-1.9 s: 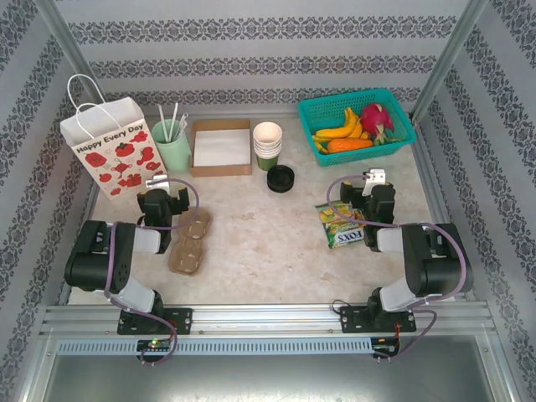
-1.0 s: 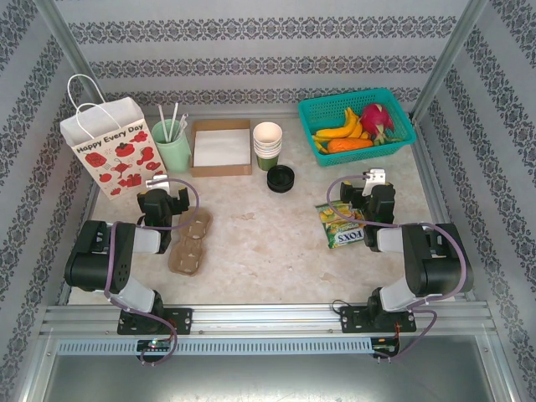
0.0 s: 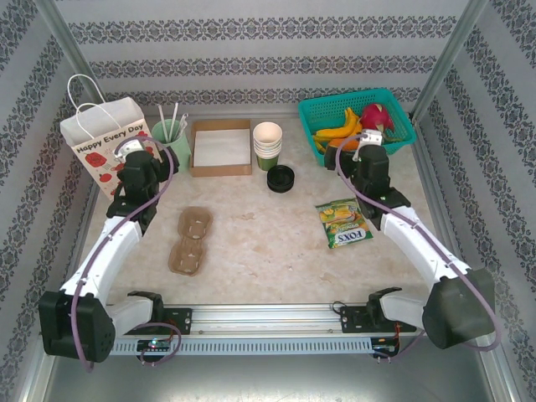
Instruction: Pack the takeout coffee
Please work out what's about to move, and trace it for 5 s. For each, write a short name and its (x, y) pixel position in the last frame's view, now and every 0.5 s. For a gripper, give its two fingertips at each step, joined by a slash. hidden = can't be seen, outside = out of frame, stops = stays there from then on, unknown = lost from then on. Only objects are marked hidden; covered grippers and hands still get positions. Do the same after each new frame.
green paper cup: (267, 139) (267, 139) (267, 139) (267, 139) (268, 142) (268, 144) (267, 146) (270, 137) (269, 143) (264, 161) (254, 188)
robot's left gripper: (136, 166)/(165, 152) (182, 188)/(208, 175) (202, 194)/(227, 182) (202, 193)/(228, 181) (204, 190)/(230, 179) (205, 190)/(231, 179) (206, 189)/(232, 179) (206, 189)/(232, 178) (206, 166)/(231, 156) (203, 159)/(230, 153) (196, 181)/(225, 173)
robot's right gripper: (334, 148)/(364, 153) (294, 132)/(324, 137) (270, 124)/(295, 125) (279, 133)/(291, 134) (280, 135)/(285, 135) (282, 136)/(283, 136) (280, 139)/(281, 139) (284, 129)/(284, 129) (291, 124)/(292, 124) (278, 159)/(278, 159) (269, 186)/(270, 186)

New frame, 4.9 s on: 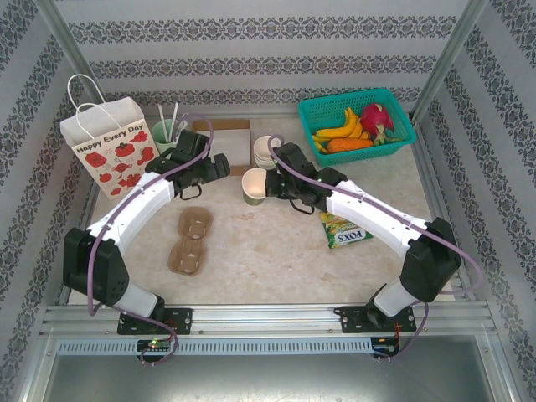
green paper cup: (255, 186) (254, 196) (253, 207) (253, 215) stops
robot's left gripper: (194, 176)/(222, 167) (202, 195)/(231, 189) (205, 200)/(234, 194) (207, 201)/(236, 196) (213, 204)/(242, 199) (212, 198)/(241, 191) (198, 171)/(226, 159) (194, 170)/(221, 159) (200, 167)/(226, 157) (204, 170)/(231, 161) (207, 172)/(233, 163)
robot's right gripper: (271, 181)/(272, 181) (268, 200)/(268, 200) (266, 207)/(268, 207) (265, 208)/(270, 208) (266, 198)/(278, 198) (291, 176)/(321, 180) (294, 178)/(314, 179) (293, 179)/(305, 180) (294, 181)/(303, 181) (296, 182)/(301, 182) (300, 176)/(304, 176)

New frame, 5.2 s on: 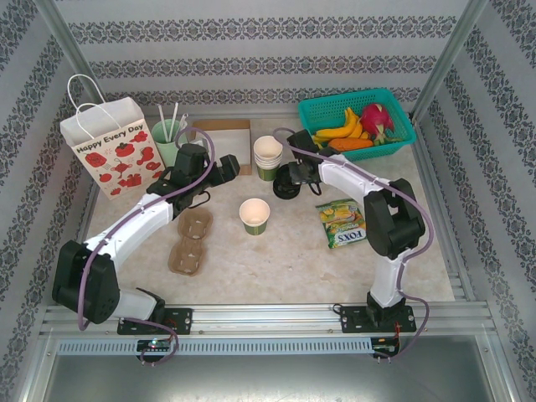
black cup lid: (289, 176) (286, 166) (282, 151) (280, 142) (279, 139) (279, 139) (278, 141) (275, 133) (281, 119) (277, 102) (274, 94)
robot's left gripper: (207, 173)/(233, 164) (225, 172)/(249, 166) (243, 161)/(263, 159) (258, 154)/(275, 153) (264, 145)/(274, 144) (266, 146)/(273, 145) (267, 147)/(270, 146) (261, 131)/(263, 132) (270, 110)/(272, 111) (262, 91)/(264, 92) (258, 89)/(260, 89)
robot's right gripper: (301, 175)/(305, 175) (299, 167)/(304, 166) (295, 149)/(300, 150) (292, 145)/(297, 146) (291, 142)/(297, 143) (291, 142)/(297, 143) (288, 142)/(298, 144) (311, 129)/(327, 145) (304, 118)/(302, 142) (298, 105)/(285, 128) (293, 85)/(278, 105)

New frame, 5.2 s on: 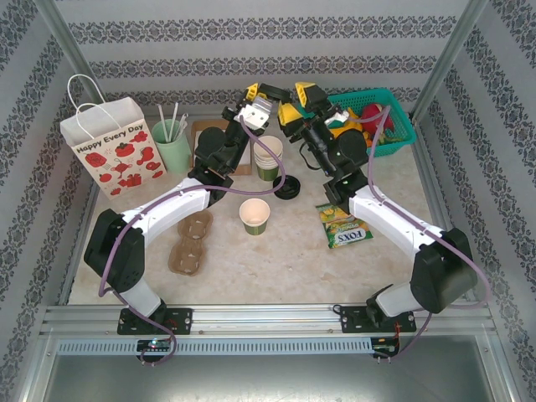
black cup lid: (274, 93) (273, 92) (274, 90) (282, 95) (302, 114) (300, 130) (292, 143) (289, 145) (285, 148) stops
robot's left gripper: (258, 88)/(259, 89) (257, 88)/(259, 89) (259, 89)/(260, 89) (254, 87)/(268, 95) (237, 114)/(267, 128) (255, 130)/(273, 141) (272, 137)/(279, 146) (274, 140)/(278, 144) (276, 143)/(277, 145) stops
robot's right gripper: (297, 84)/(282, 100) (289, 87)/(279, 96) (287, 86)/(282, 89) (289, 87)/(287, 89) (315, 120)/(314, 122) (297, 134)/(298, 134) (291, 147)/(291, 147) (286, 151)/(286, 150) (284, 154)/(284, 153) stops

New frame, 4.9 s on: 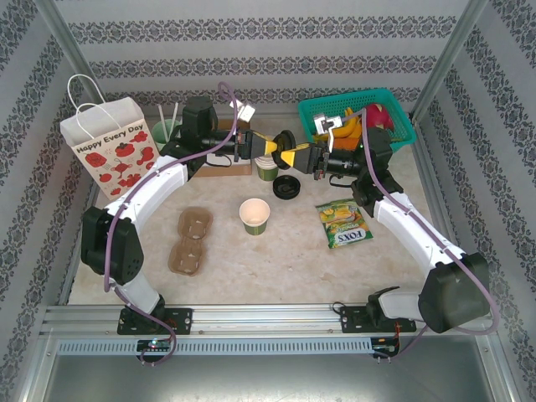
black cup lid: (284, 149) (282, 145) (270, 155) (262, 172) (254, 191) (251, 202) (251, 207) (252, 211) stops
robot's left gripper: (276, 146)/(276, 146) (274, 142)/(274, 142) (259, 154)/(260, 154) (241, 173)/(241, 173) (237, 195)/(237, 195) (240, 204)/(240, 204) (240, 210)/(240, 210) stops
robot's right gripper: (283, 155)/(283, 154) (286, 149)/(288, 146) (303, 147)/(325, 152) (284, 170)/(306, 181) (266, 185)/(286, 197) (258, 198)/(276, 208) (253, 203)/(271, 212) (250, 205)/(268, 214) (248, 206)/(266, 215) (254, 206)/(269, 213) (270, 208)/(278, 213)

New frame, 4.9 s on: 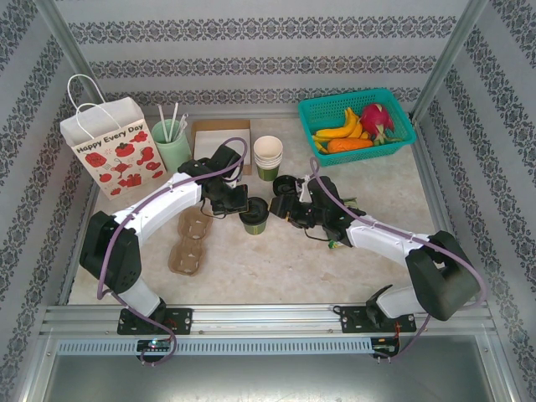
robot's right gripper: (269, 207)/(278, 213) (268, 208)/(273, 212) (268, 209)/(271, 211) (269, 210)/(271, 211) (271, 211)/(273, 213) (270, 209)/(275, 212) (271, 196)/(279, 201) (264, 202)/(272, 207) (256, 200)/(263, 205) (247, 201)/(255, 206) (257, 202)/(273, 209)

